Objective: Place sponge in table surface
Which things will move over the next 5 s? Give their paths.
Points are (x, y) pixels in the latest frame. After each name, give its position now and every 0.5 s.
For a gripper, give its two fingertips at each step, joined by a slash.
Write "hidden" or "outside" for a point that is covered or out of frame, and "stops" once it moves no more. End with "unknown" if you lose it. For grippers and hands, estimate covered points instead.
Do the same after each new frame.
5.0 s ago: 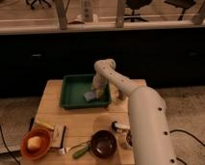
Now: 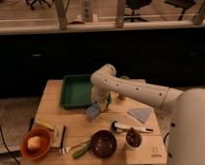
blue sponge: (94, 111) (93, 113) (93, 114) (93, 115) (93, 117) (93, 118) (93, 120) (92, 121) (92, 123) (92, 124) (92, 126)
robot's right gripper: (98, 108)/(96, 106) (97, 110)/(96, 109) (97, 112)/(96, 110) (97, 113)/(95, 112) (96, 115)/(95, 114) (96, 117)/(95, 116) (96, 118)/(94, 117) (94, 119)/(93, 118) (93, 120)/(91, 119) (92, 121)/(90, 120) (92, 122)/(90, 121)

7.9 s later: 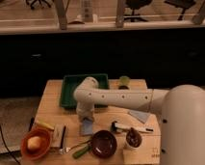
robot's right gripper: (85, 123)/(83, 123) (85, 123)/(82, 123) (92, 123)/(75, 124) (95, 122)/(73, 123) stops

